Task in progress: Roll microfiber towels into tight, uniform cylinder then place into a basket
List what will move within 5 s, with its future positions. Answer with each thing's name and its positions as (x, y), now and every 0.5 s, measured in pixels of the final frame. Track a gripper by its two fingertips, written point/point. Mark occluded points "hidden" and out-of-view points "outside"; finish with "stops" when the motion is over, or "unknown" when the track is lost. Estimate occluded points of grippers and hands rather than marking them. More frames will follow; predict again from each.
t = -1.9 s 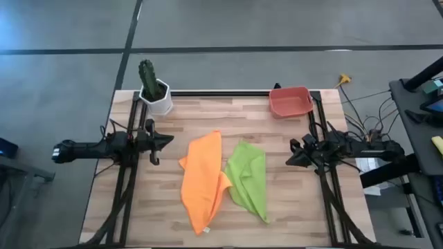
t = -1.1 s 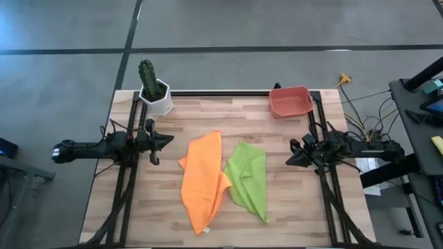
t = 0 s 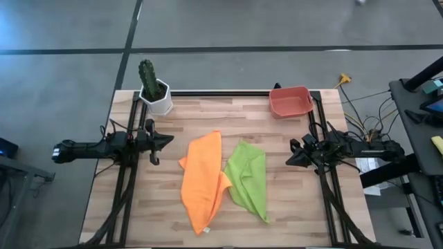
robot's left gripper: (177, 139)/(177, 139) (177, 139)/(177, 139) (177, 139)/(177, 139) (177, 139)/(177, 139) (174, 134)/(174, 134) (204, 148)/(203, 157) (213, 189)/(214, 203) (207, 220)/(210, 233) (200, 233)/(203, 246) (196, 225)/(201, 237) (194, 219)/(198, 228)
robot's right gripper: (285, 164)/(285, 164) (285, 164)/(285, 164) (285, 164)/(285, 164) (283, 153)/(283, 153) (284, 129)/(284, 129) (283, 129)/(283, 129) (282, 131)/(282, 131) (278, 143)/(278, 143) (275, 147)/(275, 147) stops

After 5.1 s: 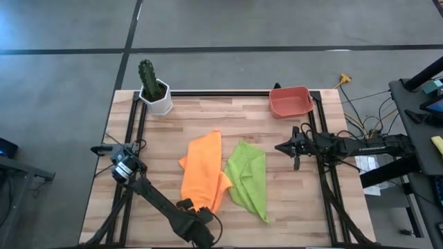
orange microfiber towel: (204, 178) (204, 175) (204, 169) stops
green microfiber towel: (248, 178) (248, 178) (248, 178) (248, 178) (248, 178) (248, 178) (256, 177) (279, 173) (292, 169) stops
robot's left gripper: (194, 220)/(197, 227) (189, 218)/(189, 218) (187, 194)/(187, 194) (184, 184)/(184, 184) (187, 178)/(187, 178) (186, 179)/(186, 179) (185, 180)/(185, 180) (188, 182)/(188, 182) (188, 183)/(188, 183) (189, 184)/(189, 184) (189, 186)/(189, 186)
robot's right gripper: (274, 148)/(274, 148) (274, 151)/(274, 151) (273, 155)/(272, 148) (250, 175)/(248, 166) (233, 185)/(232, 174) (231, 191)/(230, 180) (245, 182)/(246, 173) (276, 172)/(281, 164) (249, 189)/(250, 178) (236, 197)/(238, 187) (232, 191)/(234, 182)

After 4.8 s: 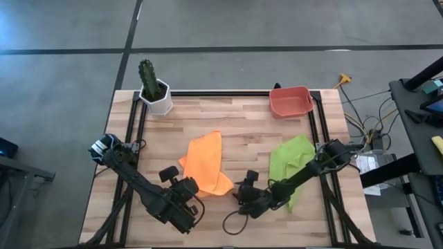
orange microfiber towel: (204, 167) (204, 168) (204, 167) (213, 161) (216, 147) (216, 132) (217, 116) (227, 140) (233, 157) (235, 161) (237, 165)
robot's left gripper: (190, 185)/(190, 185) (189, 187)/(189, 187) (186, 186)/(186, 186) (183, 176)/(183, 176) (177, 159)/(177, 159) (175, 132)/(175, 132) (172, 99)/(172, 99) (179, 153)/(179, 153) (183, 194)/(183, 194) (214, 212)/(214, 213) (227, 217)/(225, 226)
robot's right gripper: (232, 192)/(234, 183) (232, 188)/(234, 182) (234, 183)/(234, 182) (248, 160)/(248, 160) (262, 144)/(263, 143) (263, 120)/(263, 120) (259, 91)/(259, 91) (263, 140)/(263, 140) (267, 184)/(267, 184) (266, 189)/(266, 189) (263, 178)/(263, 178)

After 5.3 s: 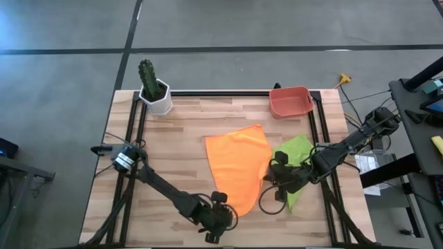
orange microfiber towel: (238, 168) (238, 166) (238, 165) (237, 163) (237, 178) (236, 192) (236, 189) (237, 186) (236, 184) stops
robot's left gripper: (229, 214)/(228, 223) (230, 213)/(229, 221) (230, 213)/(229, 221) (228, 212)/(228, 215) (219, 221)/(219, 221) (207, 235)/(207, 235) (209, 198)/(209, 198) (207, 181)/(207, 181) (208, 174)/(208, 174) (207, 173)/(207, 173) (208, 170)/(208, 170)
robot's right gripper: (263, 178)/(263, 178) (262, 172)/(262, 172) (261, 169)/(261, 169) (262, 169)/(262, 169) (267, 183)/(267, 183) (278, 218)/(278, 218) (270, 199)/(270, 198) (266, 172)/(266, 172) (265, 167)/(265, 167) (264, 163)/(264, 163) (264, 161)/(264, 161)

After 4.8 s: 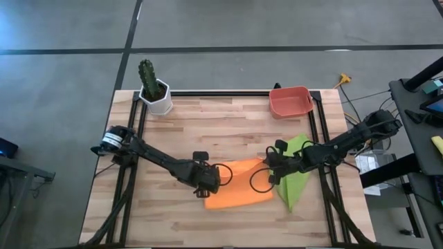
orange microfiber towel: (237, 183) (237, 182) (237, 182) (237, 182) (237, 182) (236, 181) (232, 180) (228, 178) stops
robot's left gripper: (209, 172)/(209, 172) (208, 168)/(208, 168) (208, 160)/(209, 166) (206, 166)/(206, 174) (211, 172)/(210, 179) (216, 175)/(215, 182) (208, 175)/(210, 182) (204, 187)/(206, 194) (213, 190)/(215, 194) (210, 182)/(210, 186) (199, 187)/(199, 191)
robot's right gripper: (263, 161)/(263, 161) (265, 161)/(265, 160) (264, 164)/(266, 157) (260, 168)/(262, 161) (261, 180)/(262, 174) (260, 167)/(261, 164) (247, 157)/(247, 156) (235, 144)/(235, 143) (241, 165)/(241, 164) (240, 200)/(239, 199) (230, 210)/(228, 207)

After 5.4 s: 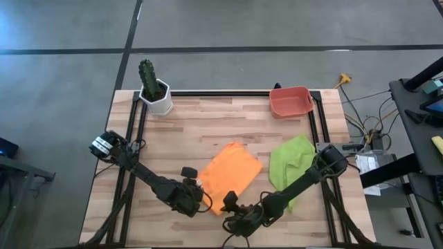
orange microfiber towel: (228, 178) (226, 180) (223, 183) stops
robot's left gripper: (196, 185)/(195, 191) (195, 193)/(195, 199) (193, 199)/(193, 205) (192, 200)/(192, 206) (193, 201)/(193, 207) (194, 202)/(195, 208) (204, 206)/(206, 212) (203, 204)/(205, 210) (202, 205)/(204, 211) stops
robot's right gripper: (225, 218)/(220, 209) (223, 217)/(219, 211) (227, 222)/(224, 219) (229, 225)/(227, 223) (226, 226)/(225, 224) (227, 227)/(226, 224) (227, 217)/(226, 215) (227, 221)/(227, 220) (231, 222)/(231, 222) (231, 227)/(231, 227) (229, 227)/(225, 221)

